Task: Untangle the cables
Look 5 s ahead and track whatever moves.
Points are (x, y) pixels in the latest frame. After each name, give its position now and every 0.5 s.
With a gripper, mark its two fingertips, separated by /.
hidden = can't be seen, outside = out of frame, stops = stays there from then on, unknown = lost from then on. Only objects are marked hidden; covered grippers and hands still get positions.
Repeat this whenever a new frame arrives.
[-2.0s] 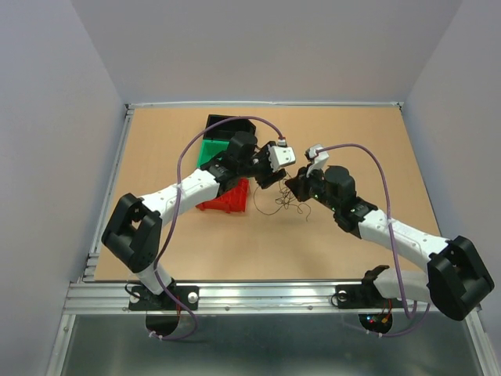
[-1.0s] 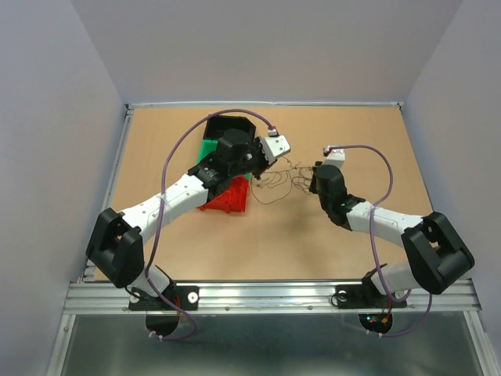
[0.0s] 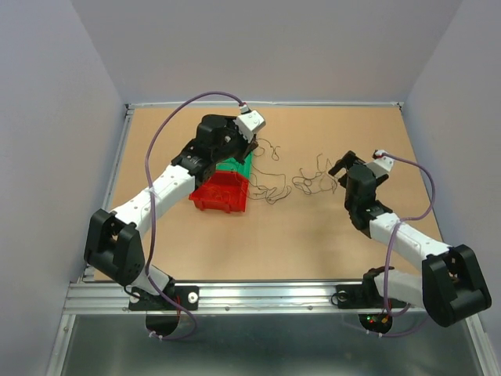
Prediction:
red bin: (220, 190) (220, 190) (220, 190) (220, 190) (220, 190) (220, 190) (220, 190) (216, 194) (212, 199) (210, 201) (208, 203)
green bin: (225, 159) (225, 159) (225, 159) (225, 159) (225, 159) (225, 159) (225, 159) (222, 163) (218, 168) (217, 170) (216, 172)
black bin: (229, 132) (229, 132) (229, 132) (229, 132) (229, 132) (229, 132) (229, 132) (227, 136) (225, 140) (224, 142) (223, 144)
thin black cable: (266, 166) (266, 143) (260, 105) (254, 102) (234, 108) (230, 103) (232, 111) (231, 126) (228, 136) (227, 138) (226, 140)
robot's left gripper: (259, 144)/(259, 144) (265, 112)/(265, 112) (259, 54)/(259, 54) (255, 50)/(255, 50) (223, 83)/(223, 83) (222, 81)/(222, 81) (228, 91)/(228, 91) (225, 120)/(225, 120) (221, 132)/(221, 132) (218, 140)/(218, 140) (216, 136)/(216, 136)
robot's right gripper: (339, 160)/(360, 173) (293, 169)/(312, 167) (274, 158)/(289, 150) (258, 144)/(258, 144) (258, 124)/(258, 124) (244, 88)/(244, 88) (233, 107)/(233, 107) (235, 129)/(235, 129) (233, 149)/(233, 149) (232, 152)/(240, 150) (237, 151)/(247, 148)

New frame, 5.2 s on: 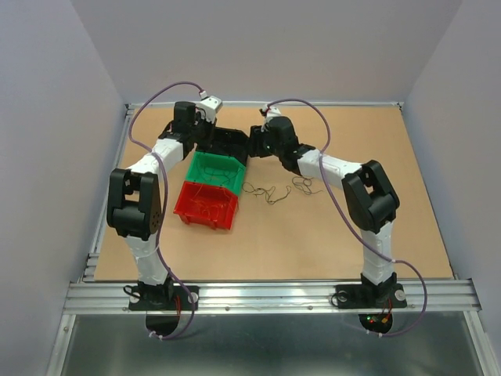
thin black cable: (225, 141) (225, 141) (225, 141) (224, 133) (220, 118) (221, 117) (225, 125) (228, 128) (228, 133) (228, 139) (228, 142)
robot's left gripper: (214, 136)/(214, 136) (214, 137)/(214, 137) (214, 138)/(214, 138) (215, 123)/(215, 123) (212, 89)/(212, 89) (217, 87)/(217, 87) (223, 116)/(223, 116) (222, 104)/(222, 104) (222, 117)/(222, 117) (221, 125)/(221, 125) (223, 136)/(223, 136)
robot's right gripper: (243, 148)/(253, 146) (241, 160)/(250, 158) (239, 167)/(244, 166) (237, 156)/(237, 156) (236, 140)/(236, 140) (237, 142)/(237, 142) (235, 149)/(235, 149) (241, 146)/(241, 146) (239, 149)/(244, 147) (241, 146)/(249, 143) (241, 142)/(249, 137)

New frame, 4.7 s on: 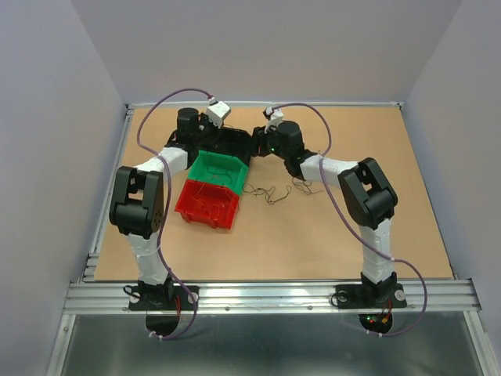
red bin: (207, 204) (207, 204) (207, 204) (205, 205) (199, 207) (194, 210) (190, 211) stops
green bin: (218, 172) (218, 172) (218, 172) (217, 174) (213, 177) (210, 180) stops
black bin: (227, 145) (227, 145) (227, 145) (226, 146) (225, 150) (224, 153) stops
thin black cable: (228, 141) (229, 143) (229, 144) (229, 146) (227, 149) (225, 153) stops
robot's left gripper: (223, 130)/(223, 130) (223, 136)/(223, 136) (224, 139)/(224, 139) (226, 140)/(226, 140) (216, 132)/(225, 139) (194, 118)/(206, 123) (189, 130)/(200, 134) (168, 128)/(182, 132) (163, 138)/(177, 141) (164, 139)/(178, 143) (163, 143)/(189, 152)
robot's right gripper: (243, 144)/(251, 141) (236, 140)/(245, 135) (233, 144)/(242, 139) (231, 142)/(231, 142) (233, 145)/(233, 145) (225, 160)/(225, 160) (225, 167)/(225, 167) (226, 165)/(226, 165) (227, 160)/(229, 158) (220, 157)/(231, 147) (240, 168)/(260, 156)

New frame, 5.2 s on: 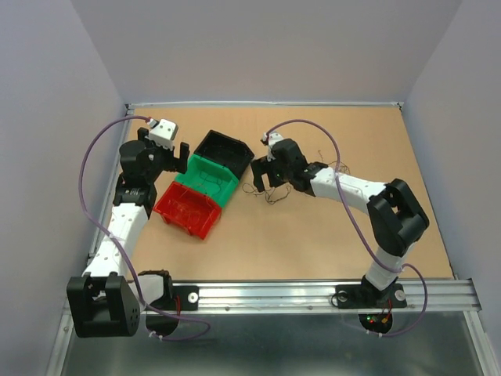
thin black cable: (267, 193) (264, 193) (260, 190) (246, 174) (232, 158) (225, 157) stops
robot's right gripper: (254, 183)/(275, 174) (260, 196)/(276, 191) (267, 191)/(267, 191) (248, 142)/(248, 142) (225, 142)/(225, 142) (224, 161)/(224, 161) (228, 158)/(231, 158) (223, 141)/(238, 136) (253, 157)/(273, 153) (319, 161)/(343, 169) (338, 165)/(358, 178)

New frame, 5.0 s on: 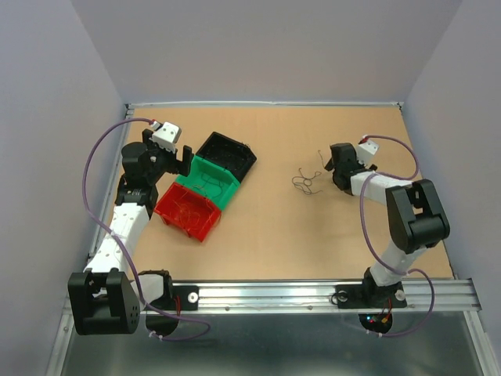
red bin: (188, 211) (188, 211) (188, 211) (188, 211) (188, 211) (189, 211) (197, 209) (214, 199) stops
green bin: (207, 183) (207, 183) (207, 183) (207, 183) (207, 183) (206, 180) (220, 182) (238, 175) stops
black bin: (225, 156) (225, 156) (225, 156) (225, 156) (225, 156) (222, 154) (241, 157) (261, 152) stops
thin black cable: (225, 157) (225, 157) (225, 157) (225, 157) (225, 157) (222, 154) (241, 157) (261, 152) stops
thin black cable: (227, 157) (227, 157) (227, 157) (227, 157) (227, 157) (223, 154) (242, 158) (262, 153) stops
thin black cable: (337, 168) (333, 167) (305, 157) (261, 144) (237, 152) (227, 153) (245, 156) (263, 151) stops
robot's right gripper: (338, 165)/(358, 178) (342, 169)/(342, 169) (324, 131)/(324, 131) (254, 136)/(254, 136) (230, 148)/(230, 148) (223, 158)/(223, 158) (251, 166)/(251, 166) (261, 157)/(265, 156) (251, 153)/(262, 149) (256, 140)/(276, 134) (291, 171)/(316, 170)

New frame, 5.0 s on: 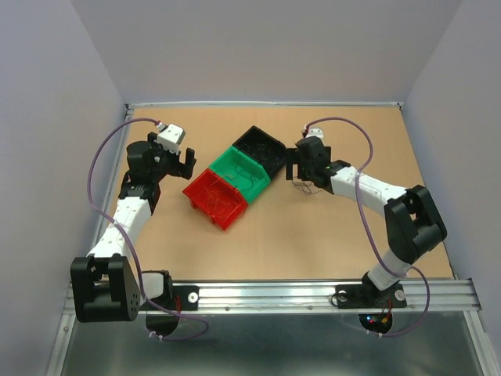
thin brown cable: (306, 183) (301, 183) (288, 177) (272, 163) (257, 149) (246, 148) (237, 158) (237, 165) (240, 170) (242, 176) (241, 179)
robot's right gripper: (291, 171)/(316, 170) (290, 180)/(311, 178) (297, 181)/(297, 181) (279, 161)/(279, 161) (255, 137)/(255, 137) (242, 135)/(242, 135) (231, 147)/(231, 147) (238, 154)/(238, 154) (247, 177)/(247, 177) (247, 173)/(247, 173) (241, 158)/(252, 153)

